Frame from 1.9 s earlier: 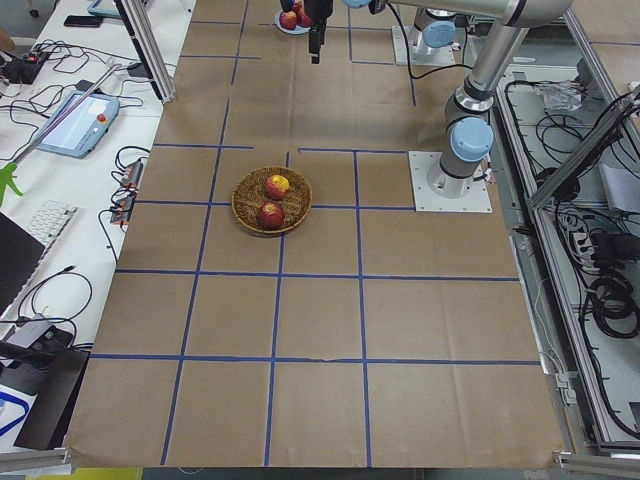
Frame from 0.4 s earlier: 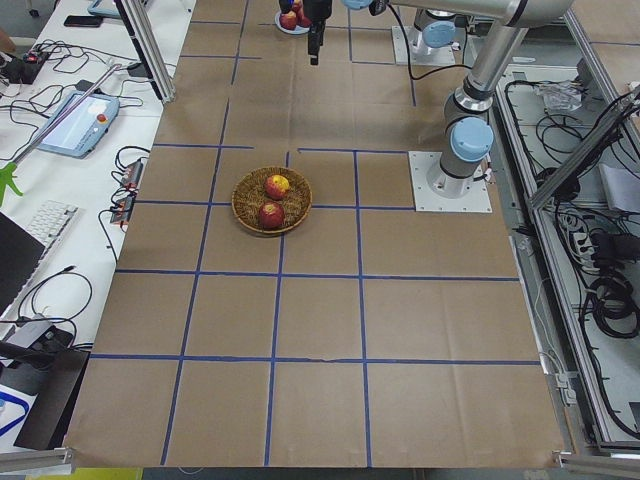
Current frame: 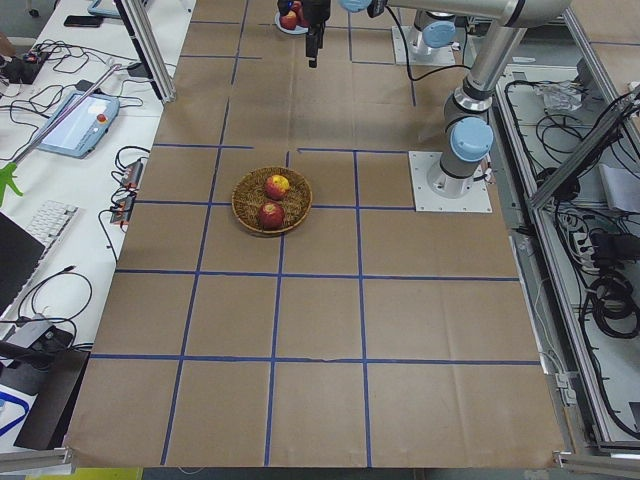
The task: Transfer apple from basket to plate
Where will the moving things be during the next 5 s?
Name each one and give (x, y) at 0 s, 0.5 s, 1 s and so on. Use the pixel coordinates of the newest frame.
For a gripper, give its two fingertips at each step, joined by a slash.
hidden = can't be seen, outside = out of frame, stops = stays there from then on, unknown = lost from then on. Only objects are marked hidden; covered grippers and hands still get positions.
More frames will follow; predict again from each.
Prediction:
red-yellow apple: (277, 186) (277, 186) (277, 186) (277, 186) (277, 186) (277, 186) (276, 182) (277, 167) (281, 132) (285, 97) (287, 85)
robot's left gripper: (313, 68)/(319, 50) (306, 89)/(315, 71) (287, 138)/(299, 119) (272, 174)/(285, 155) (271, 193)/(284, 174) (272, 200)/(285, 181) (276, 198)/(284, 185) (271, 177)/(278, 167) (274, 125)/(279, 116) (284, 96)/(288, 88) (287, 96)/(290, 88)

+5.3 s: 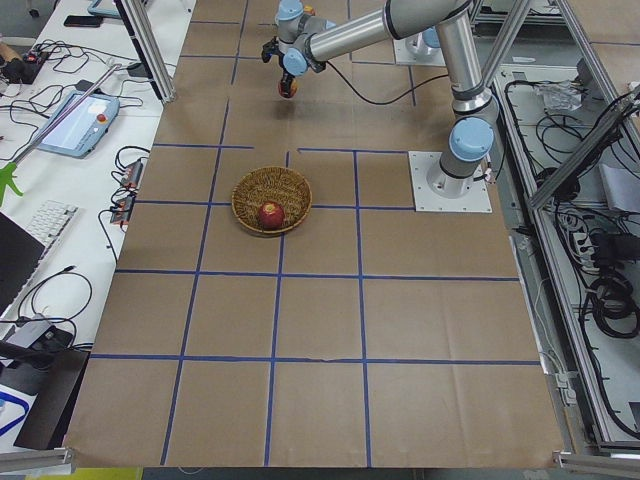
robot's left gripper: (287, 98)/(291, 90) (288, 100)/(292, 91) (287, 98)/(293, 84) (288, 78)/(294, 63) (298, 58)/(304, 42) (308, 62)/(315, 45) (315, 69)/(318, 50) stops
robot's right gripper: outside outside outside outside outside outside (297, 24)/(300, 10) (294, 64)/(296, 49) (294, 91)/(297, 75) (294, 99)/(297, 85) (292, 95)/(294, 86)

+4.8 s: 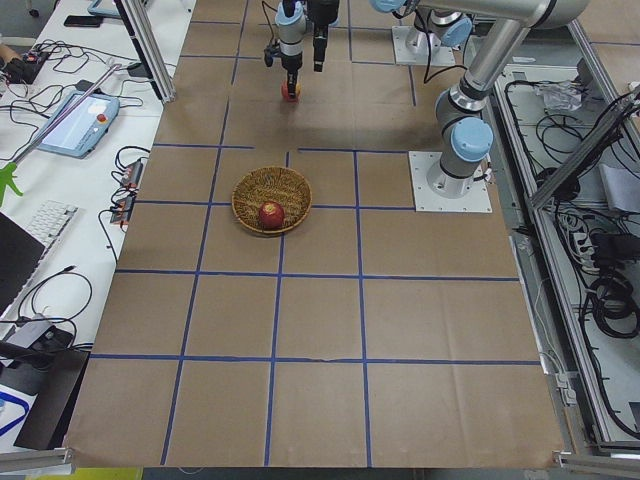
robot's right gripper: (294, 98)/(296, 89) (290, 75)/(291, 67) (295, 20)/(295, 13) outside outside (299, 2)/outside (302, 6)/(299, 0) outside outside outside outside

